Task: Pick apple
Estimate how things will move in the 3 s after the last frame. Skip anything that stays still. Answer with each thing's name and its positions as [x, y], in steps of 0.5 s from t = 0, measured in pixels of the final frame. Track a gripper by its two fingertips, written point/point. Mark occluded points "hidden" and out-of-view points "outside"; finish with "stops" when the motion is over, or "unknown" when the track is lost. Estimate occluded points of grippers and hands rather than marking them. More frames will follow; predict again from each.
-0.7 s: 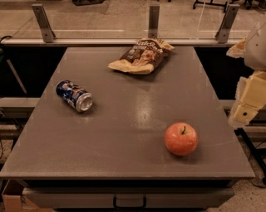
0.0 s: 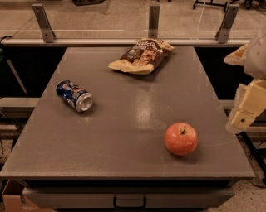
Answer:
red apple: [181, 139] [181, 139] [181, 139] [181, 139] [181, 139] [177, 131] [168, 113]
robot gripper: [225, 60]/[231, 129] [212, 77]/[221, 144] [196, 91]/[208, 159] [181, 105]/[192, 166] [170, 122]/[175, 159] [166, 116]/[170, 147] [157, 100]/[160, 129]

